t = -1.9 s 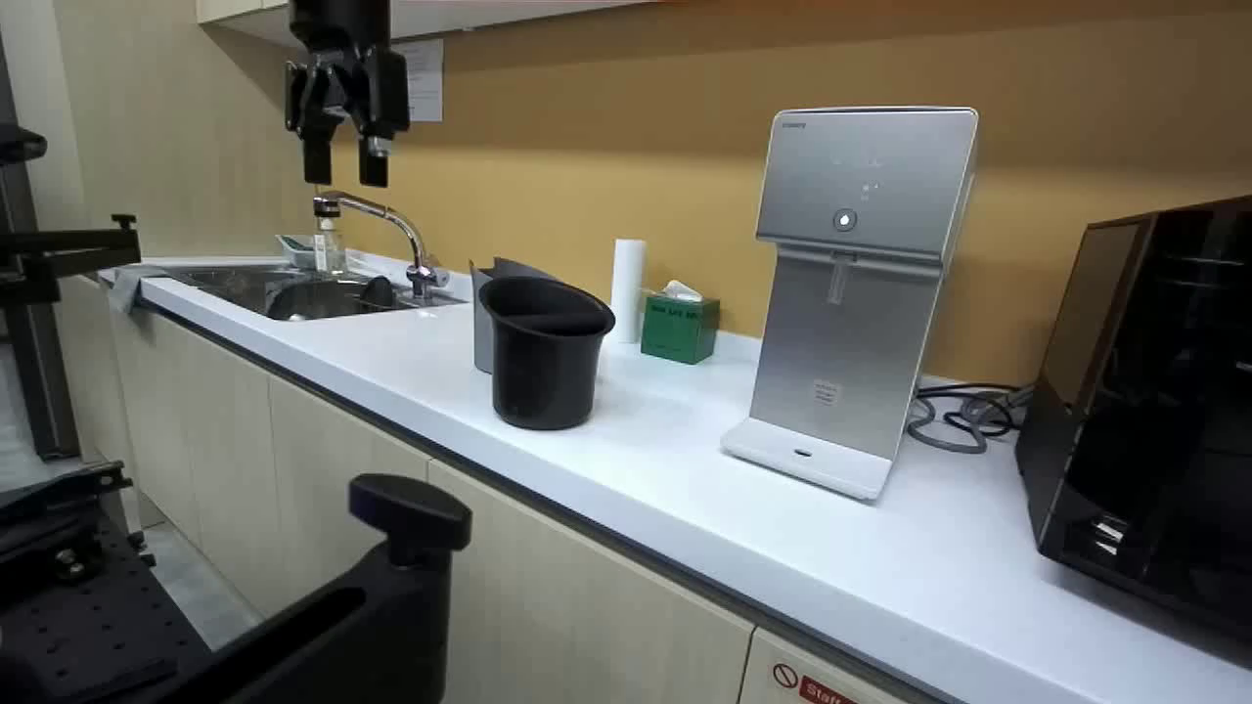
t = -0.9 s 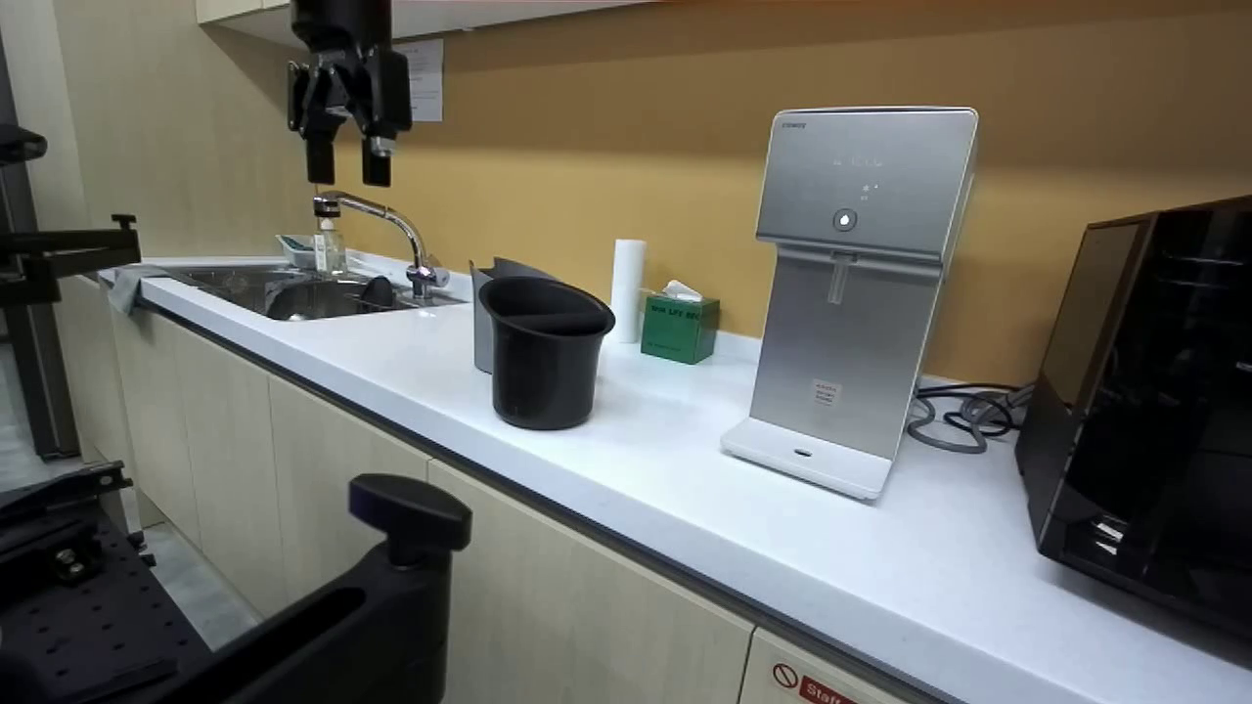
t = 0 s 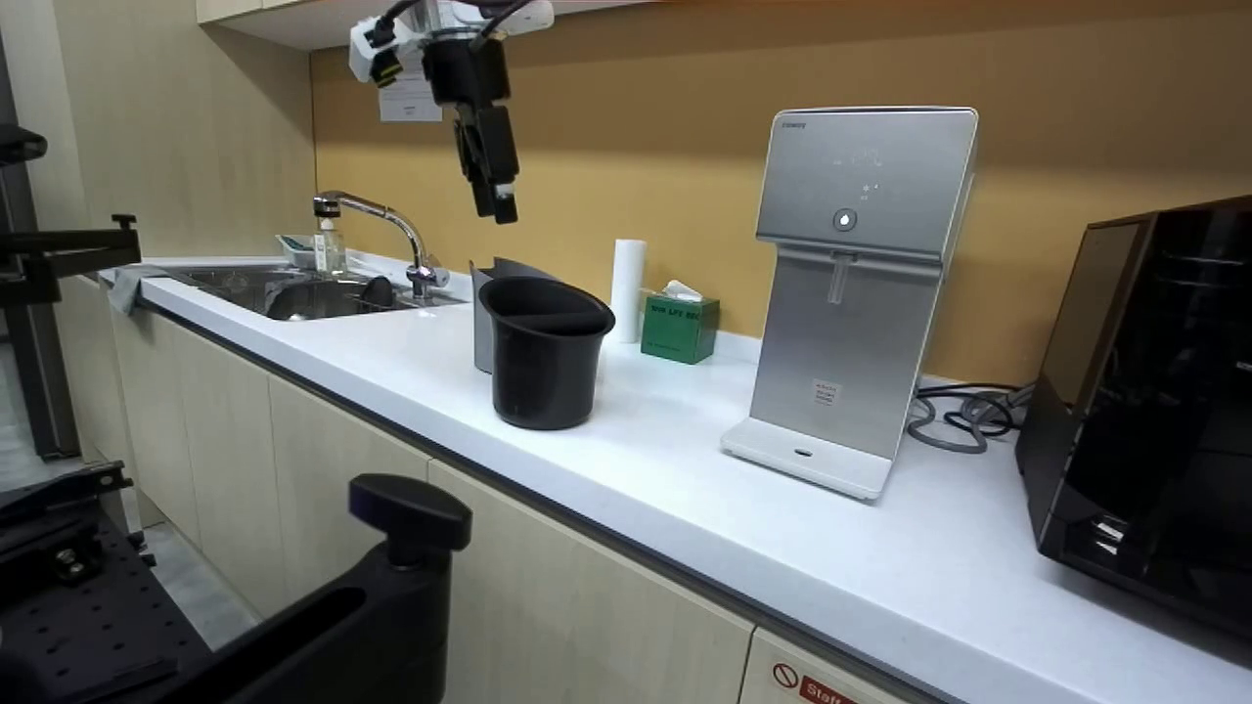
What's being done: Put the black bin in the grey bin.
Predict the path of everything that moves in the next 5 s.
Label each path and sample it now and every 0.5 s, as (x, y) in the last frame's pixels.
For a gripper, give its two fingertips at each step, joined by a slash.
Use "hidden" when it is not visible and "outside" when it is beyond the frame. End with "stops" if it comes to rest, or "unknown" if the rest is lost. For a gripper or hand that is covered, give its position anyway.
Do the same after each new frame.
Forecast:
black bin: (546, 352) (546, 352) (546, 352) (546, 352) (546, 352) (546, 352) (546, 350) (547, 344) (554, 319) (543, 253) (528, 228)
gripper: (508, 221)/(488, 215) (553, 250)/(536, 247) (563, 283)/(544, 277) (560, 312)/(538, 297) (556, 330)/(532, 312) (559, 347)/(535, 328) (569, 359)/(552, 343) (570, 355)/(565, 350) (576, 332)/(574, 331) (572, 257)/(569, 257) (545, 194)/(541, 195)

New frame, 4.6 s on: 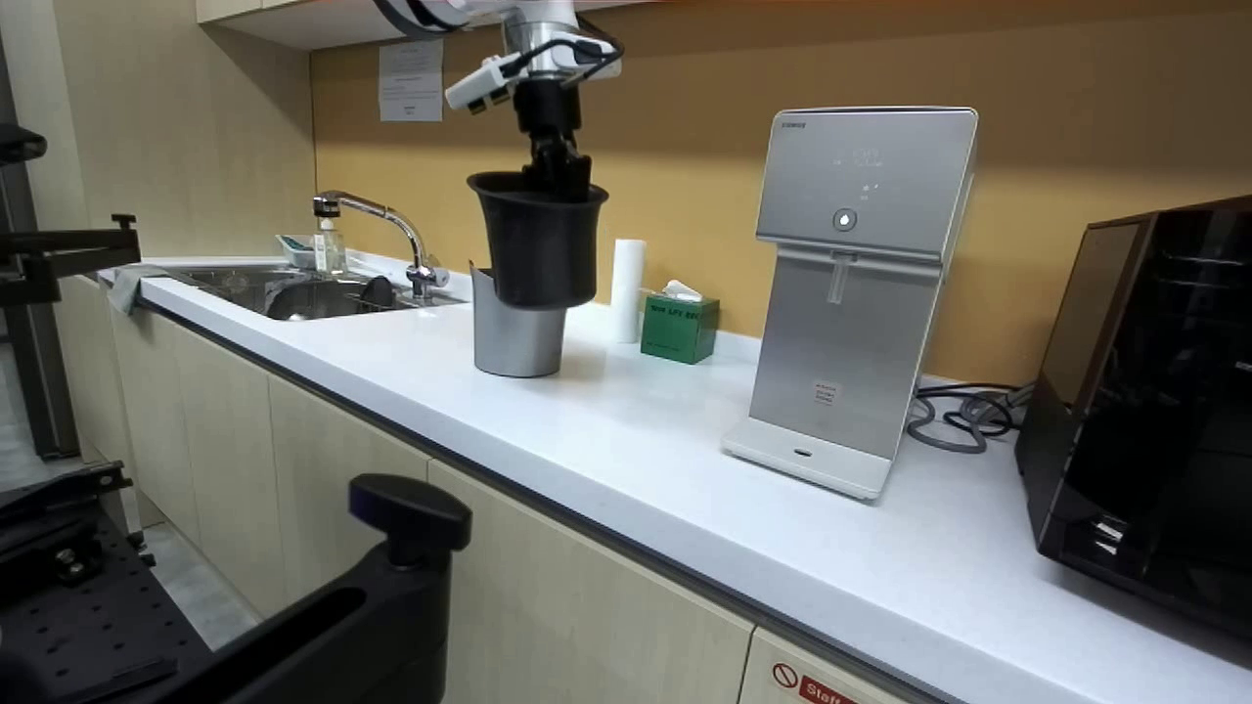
black bin: (540, 239) (525, 225) (511, 211) (506, 208) (508, 212) (514, 215) (524, 223) (526, 232) (527, 247) (530, 263) (527, 269)
gripper: (566, 239)/(563, 239) (541, 191)/(537, 192) (535, 199)/(531, 200) (527, 217)/(522, 217) (533, 213)/(527, 213) (536, 218)/(531, 218) (545, 227)/(540, 226) (548, 237)/(542, 236) (549, 249)/(544, 248) (556, 263)/(551, 263) (557, 276)/(553, 276)

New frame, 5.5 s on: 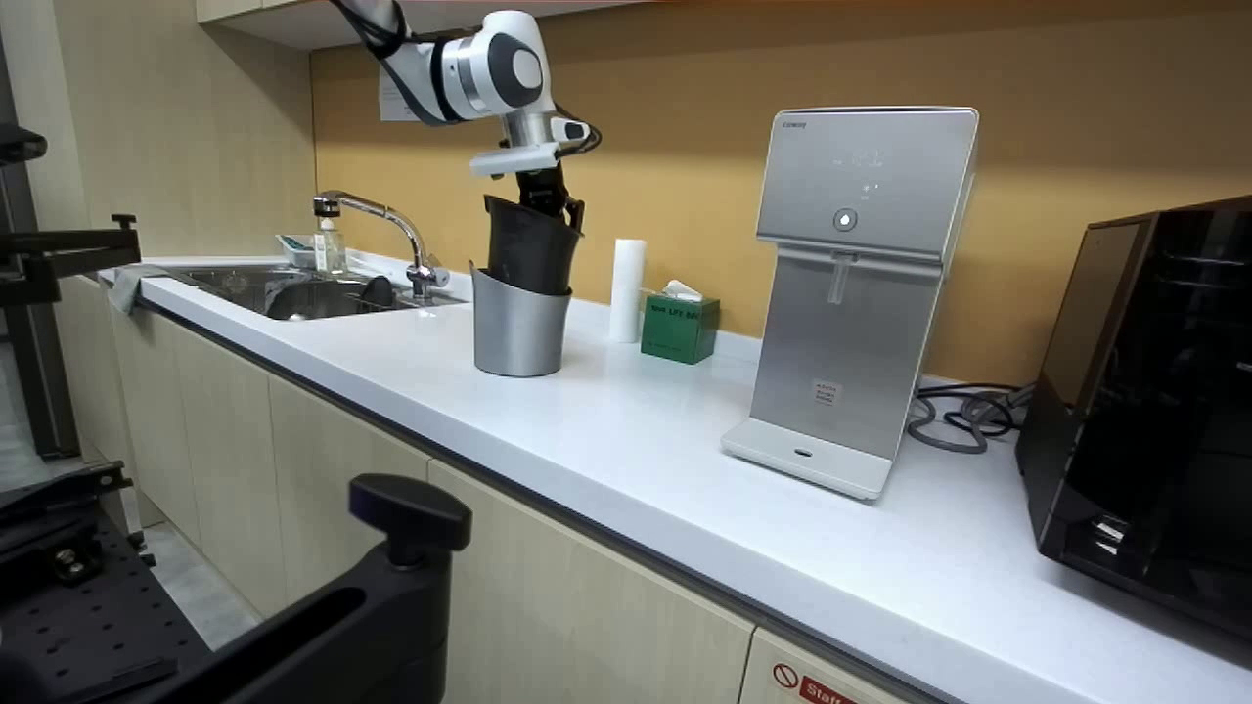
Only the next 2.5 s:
black bin: (530, 260) (529, 267) (526, 280) (523, 290) (523, 304) (524, 313)
gripper: (561, 260)/(556, 260) (559, 262)/(555, 262) (556, 277)/(551, 277) (549, 282)/(536, 282) (548, 268)/(508, 265) (534, 217)/(480, 209)

